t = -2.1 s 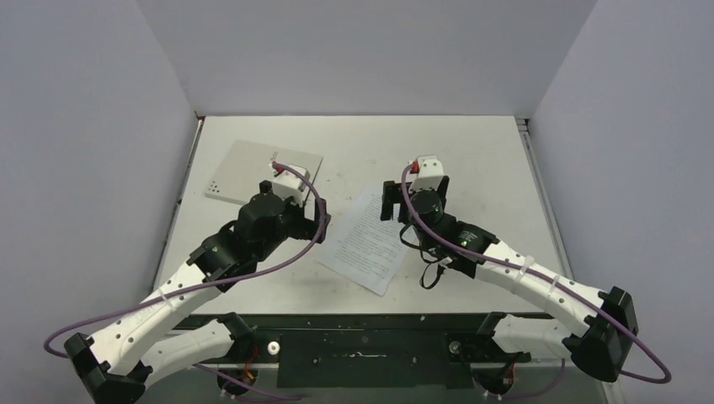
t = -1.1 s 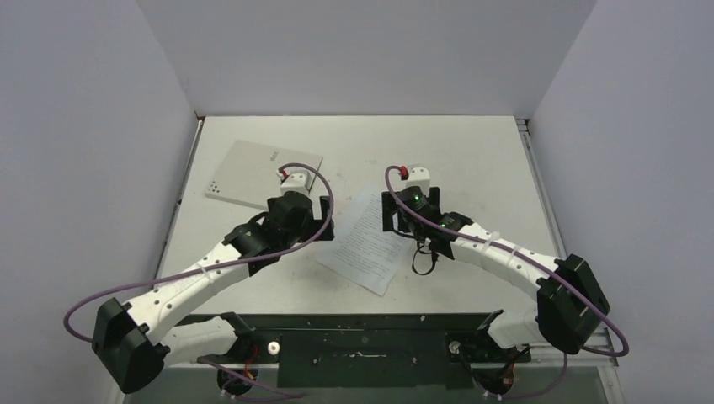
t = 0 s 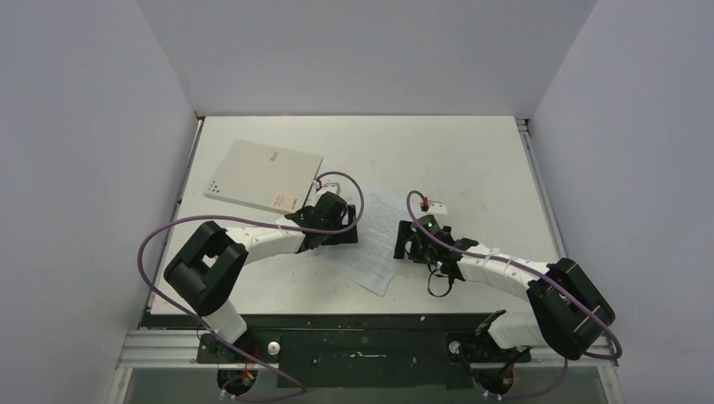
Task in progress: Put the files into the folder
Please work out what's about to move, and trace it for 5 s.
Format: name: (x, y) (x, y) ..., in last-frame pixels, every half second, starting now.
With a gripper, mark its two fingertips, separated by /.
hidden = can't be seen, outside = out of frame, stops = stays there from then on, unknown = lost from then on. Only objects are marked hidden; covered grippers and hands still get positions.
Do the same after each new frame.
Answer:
printed white paper sheet: (374, 237) (390, 236) (417, 237) (438, 235) (438, 229) (437, 222) stops
robot's left gripper: (325, 237)/(354, 236) (346, 233)/(374, 232) (373, 234)/(400, 232) (395, 239)/(420, 236) (393, 238)/(418, 236) (350, 231)/(377, 226) (304, 219)/(331, 207) (270, 228)/(293, 207) (264, 229)/(283, 206) (264, 233)/(282, 209) (266, 226)/(284, 202)
robot's right gripper: (397, 249)/(426, 252) (407, 241)/(434, 249) (429, 234)/(456, 246) (440, 238)/(465, 253) (444, 225)/(467, 242) (449, 204)/(469, 223) (442, 182)/(463, 201) (374, 147)/(401, 156) (323, 154)/(347, 156) (307, 151)/(325, 156) (302, 142)/(319, 147)

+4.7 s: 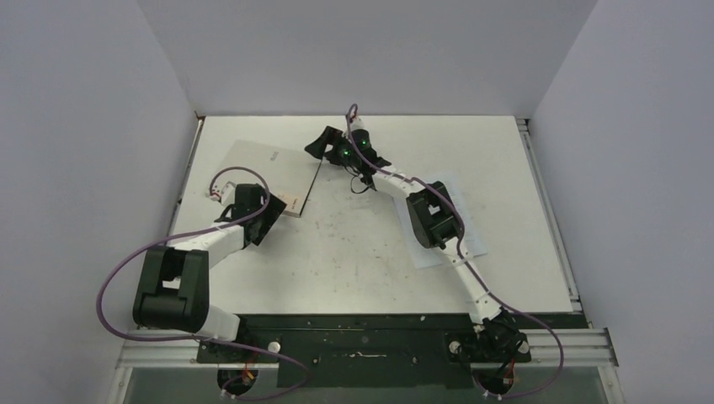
beige folder with black interior: (266, 176) (266, 176) (266, 176) (265, 177) (262, 182) (254, 188) (256, 195) (281, 205) (323, 218) (351, 227) (351, 227)
robot's left gripper: (265, 230)/(282, 206) (267, 224)/(284, 200) (268, 220)/(285, 196) (268, 222)/(285, 198) (265, 222)/(283, 198) (252, 232)/(271, 207) (244, 244)/(265, 220) (259, 248)/(286, 232) (286, 256)/(316, 248) (303, 264)/(334, 259) (287, 245)/(317, 236)
robot's right gripper: (305, 150)/(323, 154) (304, 146)/(321, 151) (304, 146)/(321, 151) (300, 150)/(318, 155) (300, 161)/(320, 165) (293, 182)/(314, 182) (293, 203)/(315, 202) (314, 222)/(336, 219) (343, 253)/(369, 248) (367, 265)/(396, 258) (376, 237)/(407, 232)

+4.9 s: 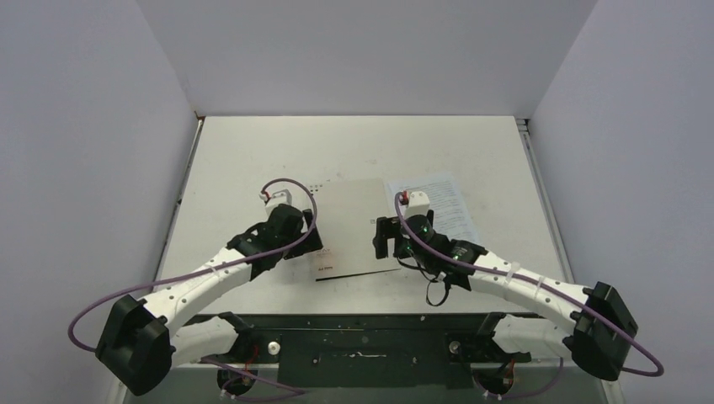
printed white paper sheet: (436, 218) (438, 218) (443, 217) (453, 216) (459, 215) stops
beige folder with black interior: (351, 227) (351, 227) (351, 227) (351, 227) (355, 226) (363, 228) (369, 237) (373, 246) (374, 250) stops
robot's left gripper: (288, 248)/(319, 240) (292, 232)/(321, 223) (297, 231)/(326, 221) (302, 233)/(330, 223) (310, 234)/(338, 226) (321, 235)/(349, 229) (326, 238)/(355, 234) (329, 251)/(358, 248) (327, 259)/(355, 256) (329, 264)/(357, 261) (332, 265)/(359, 261)
robot's right gripper: (375, 241)/(406, 235) (372, 224)/(401, 222) (368, 219)/(395, 220) (378, 211)/(404, 214) (390, 207)/(416, 211) (375, 218)/(400, 221) (382, 233)/(408, 236) (386, 240)/(413, 243) (390, 249)/(418, 250) (388, 255)/(416, 254) (389, 257)/(417, 258)

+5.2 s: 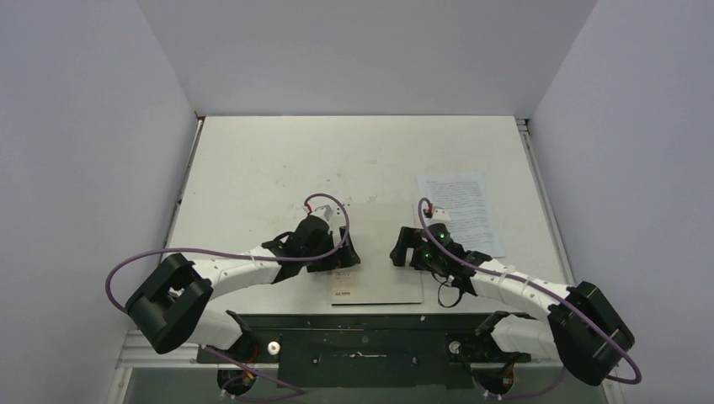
beige folder with black interior: (376, 252) (375, 249) (373, 247) (374, 246) (374, 245) (374, 244) (372, 243) (366, 247) (359, 253) (353, 257) (351, 256)
robot's left gripper: (332, 265)/(359, 261) (332, 266)/(359, 262) (331, 271)/(355, 266) (337, 264)/(357, 259) (334, 258)/(353, 252) (327, 250)/(345, 243) (322, 216)/(343, 210) (313, 216)/(339, 209) (301, 228)/(330, 221) (292, 237)/(307, 234) (291, 240)/(292, 240)
robot's right gripper: (391, 255)/(418, 257) (392, 238)/(415, 244) (389, 230)/(407, 236) (386, 234)/(401, 241) (390, 238)/(401, 240) (396, 237)/(397, 237) (380, 229)/(382, 228) (345, 244)/(347, 243) (326, 265)/(328, 263) (311, 274)/(313, 272) (300, 277)/(303, 274)

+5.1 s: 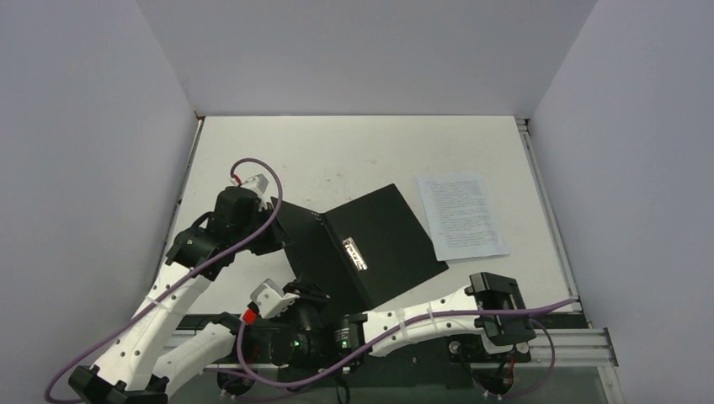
beige folder with black interior: (350, 256) (350, 264) (341, 252) (341, 231) (341, 229) (339, 237) stops
robot's left gripper: (289, 240)/(291, 240) (280, 234)/(281, 234) (281, 211)/(283, 211) (275, 195)/(276, 195) (271, 200)/(275, 198) (243, 218)/(267, 208) (268, 233)/(295, 225) (280, 251)/(308, 242) (285, 261)/(313, 253) (284, 263)/(312, 253) (280, 267)/(308, 256)
robot's right gripper: (296, 278)/(302, 273) (292, 275)/(323, 250) (344, 245)/(380, 227) (362, 240)/(396, 226) (360, 242)/(393, 229) (355, 246)/(387, 233) (348, 237)/(377, 228) (348, 236)/(362, 232) (350, 239)/(357, 237) (346, 240)/(351, 239) (347, 240)/(350, 239)

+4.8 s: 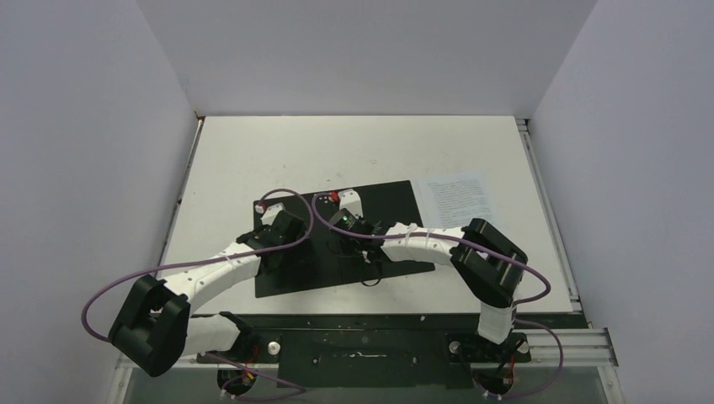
robot's right gripper: (346, 240)/(349, 239) (346, 240)/(349, 239) (347, 240)/(349, 240) (348, 241)/(350, 240) (348, 243)/(350, 242) (349, 243)/(351, 242) (351, 243)/(353, 242) (354, 241)/(356, 241) (362, 243)/(364, 242) (360, 240)/(363, 240) (350, 236)/(352, 236)

